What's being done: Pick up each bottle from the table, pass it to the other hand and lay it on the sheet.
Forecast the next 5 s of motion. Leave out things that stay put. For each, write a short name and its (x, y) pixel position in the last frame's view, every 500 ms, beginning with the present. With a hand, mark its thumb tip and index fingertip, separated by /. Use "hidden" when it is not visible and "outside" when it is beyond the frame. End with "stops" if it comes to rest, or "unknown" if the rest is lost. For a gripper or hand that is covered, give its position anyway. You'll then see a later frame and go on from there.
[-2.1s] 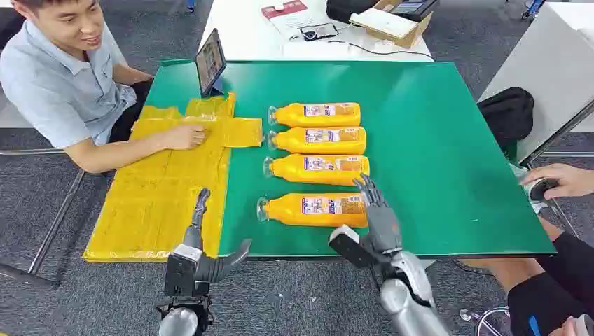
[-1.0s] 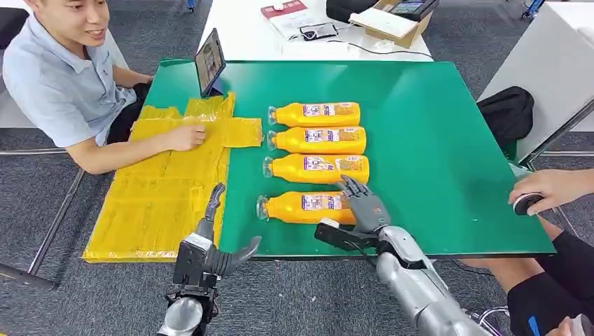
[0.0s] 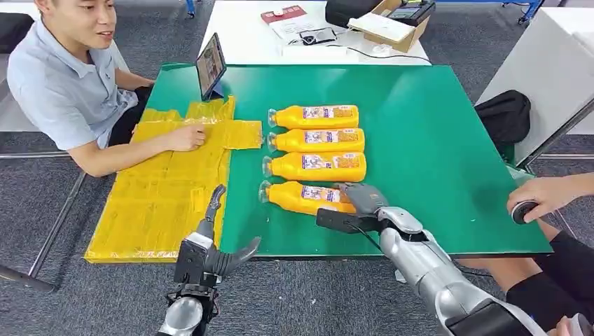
orange detergent bottle: (314, 200) (306, 190) (299, 181) (239, 206) (215, 216) (208, 219) (197, 201) (194, 182) (192, 175) (182, 182) (185, 193)
left robot hand: (259, 239)/(223, 187) (251, 236)/(216, 191) (243, 233)/(210, 196) (260, 241)/(226, 194) (256, 239)/(229, 183) (246, 238)/(232, 198) (235, 215)/(217, 185) (226, 192)/(199, 168) (218, 185)/(182, 161) (209, 191)/(181, 161) (210, 202)/(198, 163)
right robot hand: (336, 219)/(338, 187) (322, 223)/(333, 187) (308, 226)/(328, 187) (271, 256)/(275, 201) (251, 262)/(245, 206) (244, 269)/(245, 208) (227, 269)/(237, 205) (216, 268)/(236, 199) (232, 262)/(266, 189) (255, 252)/(300, 180) (265, 252)/(309, 175)
human hand on the left: (202, 127)/(205, 135) (201, 127)/(205, 134) (200, 126)/(204, 134) (200, 125)/(204, 133) (200, 125)/(204, 133) (200, 125)/(204, 133) (200, 125)/(204, 133) (200, 125)/(204, 132) (198, 120)/(202, 127) (194, 113)/(198, 120) (194, 113)/(198, 120)
human hand on the right: (525, 220)/(508, 208) (549, 226)/(533, 214) (573, 232)/(559, 220) (573, 291)/(558, 276) (575, 304)/(560, 287) (589, 273)/(584, 261) (573, 303)/(549, 299) (541, 324)/(507, 330) (513, 317)/(487, 329) outside (550, 308)/(501, 311)

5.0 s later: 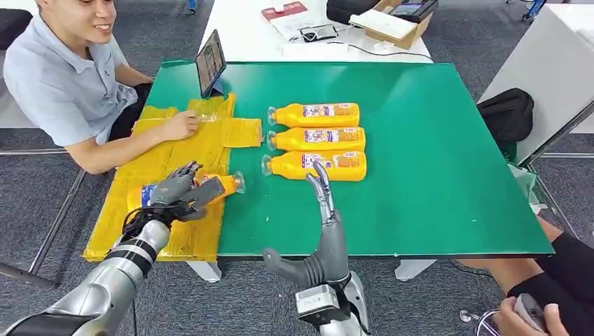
orange detergent bottle: (185, 193) (187, 195) (187, 195) (186, 175) (184, 142) (183, 113) (186, 105) stops
orange detergent bottle: (316, 166) (316, 166) (321, 194) (323, 200) (323, 195) (321, 191) (312, 189) (311, 167) (256, 197) (216, 220) (217, 212)
left robot hand: (210, 202)/(198, 163) (226, 191)/(205, 151) (173, 180)/(123, 149) (173, 184)/(110, 145) (190, 188)/(131, 144) (206, 191)/(151, 143) (215, 194)/(166, 143) (232, 223)/(198, 168) (247, 237)/(221, 173) (254, 240)/(234, 179) (247, 233)/(236, 191)
right robot hand: (265, 252)/(309, 175) (269, 245)/(316, 176) (303, 233)/(319, 174) (326, 224)/(334, 172) (334, 216)/(343, 175) (341, 211)/(348, 179) (338, 217)/(341, 182) (318, 212)/(339, 172) (277, 240)/(289, 192) (248, 265)/(254, 208) (247, 269)/(257, 210)
human hand on the left: (194, 113)/(198, 120) (249, 133)/(260, 143) (248, 182)/(275, 186) (233, 174)/(262, 175) (209, 142)/(235, 139) (191, 113)/(212, 109) (200, 101)/(208, 109) (213, 119)/(216, 126) stops
human hand on the right: (550, 308)/(501, 311) outside (557, 186)/(536, 170) (542, 191)/(524, 177) (528, 198)/(512, 184) (521, 200)/(505, 188) (543, 189)/(521, 182) (577, 231)/(558, 222) (582, 268)/(563, 256) (580, 290)/(562, 275) outside

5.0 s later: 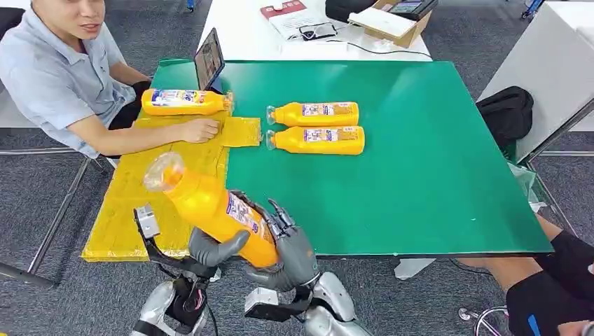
orange detergent bottle: (217, 212) (212, 181) (216, 171) (224, 164) (218, 181) (217, 193) (215, 194) (215, 194) (212, 195) (191, 158) (179, 124)
orange detergent bottle: (317, 140) (317, 140) (317, 140) (317, 140) (317, 140) (317, 140) (319, 143) (328, 158) (327, 185) (324, 193) (324, 192)
left robot hand: (247, 233)/(236, 191) (232, 212)/(213, 182) (239, 187)/(201, 166) (236, 183)/(206, 156) (222, 202)/(210, 166) (224, 211)/(225, 163) (229, 193)/(217, 143) (184, 161)/(157, 131) (163, 181)/(109, 158) (172, 185)/(111, 159) (187, 180)/(131, 149)
right robot hand: (247, 269)/(257, 210) (204, 291)/(208, 226) (206, 274)/(228, 206) (212, 265)/(238, 199) (215, 267)/(246, 197) (216, 277)/(246, 198) (230, 291)/(244, 199) (255, 261)/(278, 186) (316, 232)/(331, 174) (341, 216)/(350, 169) (343, 209)/(352, 170)
human hand on the left: (216, 123)/(218, 130) (216, 123)/(218, 130) (215, 123)/(218, 130) (216, 123)/(218, 130) (214, 121)/(217, 128) (214, 118)/(218, 125) (217, 118)/(226, 122) (265, 161)/(282, 160) (252, 186)/(284, 180) (216, 158)/(241, 157) (204, 133)/(212, 140)
human hand on the right: outside outside (512, 320)/(491, 330) outside outside (540, 317)/(505, 321) (574, 299)/(552, 303) (584, 197)/(574, 191) (558, 186)/(539, 173) (523, 200)/(503, 186) (506, 211)/(489, 195)

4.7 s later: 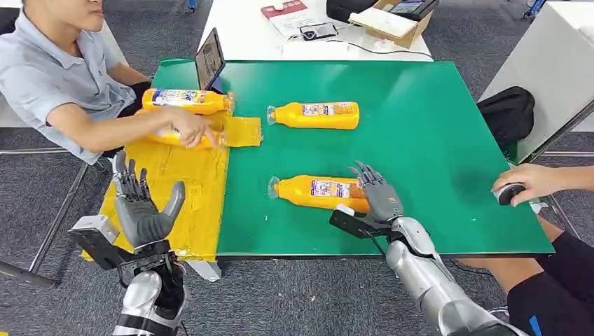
orange detergent bottle: (178, 134) (180, 118) stops
orange detergent bottle: (324, 193) (324, 191) (315, 194) (312, 175) (312, 151) (251, 186) (202, 213) (199, 206) (196, 194) (195, 176) (193, 158)
left robot hand: (180, 182)/(121, 152) (192, 179)/(138, 147) (195, 180)/(146, 147) (192, 189)/(149, 160) (202, 213)/(164, 174) (221, 222)/(196, 170) (234, 227)/(219, 167) (223, 213)/(210, 170) (216, 200)/(199, 167) (213, 186)/(185, 158) (210, 173)/(171, 149)
right robot hand: (342, 210)/(351, 168) (344, 208)/(354, 171) (344, 213)/(346, 177) (331, 208)/(343, 172) (311, 201)/(340, 164) (272, 229)/(289, 184) (241, 254)/(249, 201) (238, 265)/(251, 202) (241, 265)/(264, 197) (254, 247)/(294, 182) (267, 228)/(325, 168)
human hand on the left: (198, 137)/(216, 141) (208, 131)/(210, 139) (215, 137)/(217, 145) (219, 140)/(220, 146) (219, 140)/(220, 146) (219, 140)/(220, 145) (218, 139)/(220, 145) (219, 139)/(220, 145) (215, 135)/(217, 141) (203, 124)/(208, 130) (192, 113)/(200, 120)
human hand on the right: (512, 203)/(493, 189) (502, 215)/(486, 200) (533, 203)/(512, 191) (563, 216)/(544, 205) (588, 263)/(576, 249) (584, 272)/(571, 259) (581, 280)/(566, 266) outside outside outside outside

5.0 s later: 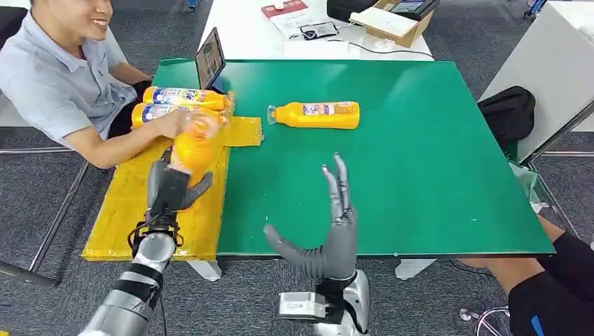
orange detergent bottle: (193, 158) (181, 172) (168, 186) (161, 195) (161, 196) (161, 196) (160, 196) (158, 195) (157, 193) (163, 177) (178, 146)
orange detergent bottle: (315, 115) (315, 115) (315, 115) (315, 122) (317, 139) (318, 157) (318, 171) (316, 180) (314, 189) (306, 196) (291, 200)
left robot hand: (210, 173)/(171, 149) (202, 185)/(176, 154) (194, 198)/(182, 159) (190, 200)/(181, 155) (192, 184)/(170, 136) (195, 167)/(159, 116) (198, 162)/(153, 111) (202, 172)/(153, 125) (207, 182)/(154, 139) (215, 187)/(164, 147) (227, 187)/(182, 145)
right robot hand: (267, 228)/(325, 168) (269, 238)/(317, 172) (270, 248)/(310, 177) (271, 252)/(307, 179) (272, 249)/(310, 179) (273, 247)/(313, 178) (283, 240)/(319, 177) (305, 229)/(331, 173) (327, 217)/(342, 169) (333, 210)/(337, 168) (318, 210)/(311, 172)
human hand on the left: (192, 113)/(200, 120) (194, 112)/(199, 119) (195, 111)/(199, 118) (205, 120)/(209, 125) (226, 144)/(235, 146) (248, 168)/(262, 166) (252, 181)/(268, 179) (229, 179)/(245, 182) (206, 177)/(222, 185) (194, 168)/(210, 179) (198, 154)/(212, 166)
human hand on the right: outside outside outside (555, 289)/(516, 286) (564, 244)/(533, 236) (574, 198)/(551, 185) (571, 180)/(552, 164) (551, 202)/(529, 187) (530, 225)/(506, 211) (518, 244)/(492, 230) (516, 255)/(492, 241)

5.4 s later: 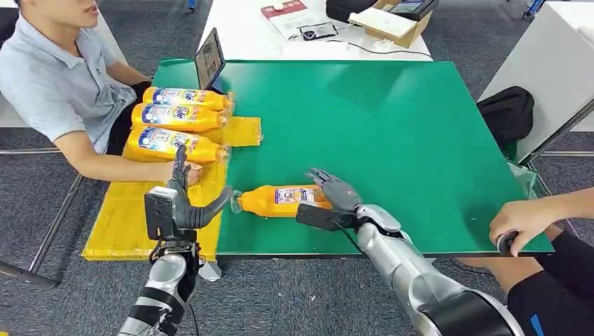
orange detergent bottle: (288, 200) (284, 201) (282, 201) (282, 201) (291, 177) (311, 154) (265, 169) (220, 192) (207, 207) (204, 218) (212, 222)
left robot hand: (229, 187)/(183, 145) (230, 187)/(184, 145) (233, 185)/(186, 146) (233, 184)/(185, 146) (201, 189)/(150, 154) (175, 192)/(123, 158) (214, 224)/(175, 177) (237, 242)/(212, 182) (229, 236)/(212, 169) (218, 230)/(205, 160) (205, 223)/(189, 156)
right robot hand: (315, 211)/(307, 174) (314, 217)/(307, 180) (314, 222)/(308, 185) (313, 223)/(308, 186) (311, 215)/(321, 176) (317, 203)/(342, 165) (286, 220)/(307, 172) (257, 239)/(270, 185) (247, 249)/(257, 196) (243, 260)/(251, 208) (246, 269)/(255, 218)
human hand on the left: (199, 166)/(201, 173) (200, 166)/(202, 173) (200, 166)/(202, 173) (200, 166)/(202, 173) (197, 165)/(203, 172) (195, 163)/(203, 171) (192, 164)/(200, 171) (192, 163)/(199, 171) (195, 161)/(202, 169) (191, 159)/(200, 167) (179, 158)/(192, 165)
human hand on the right: (514, 254)/(491, 239) (512, 252)/(490, 235) (520, 235)/(498, 222) (553, 210)/(531, 201) (574, 202)/(555, 193) (584, 233)/(572, 221) (588, 269)/(575, 255) (587, 277)/(574, 263) (590, 274)/(580, 261) (591, 270)/(581, 257) (588, 265)/(575, 252)

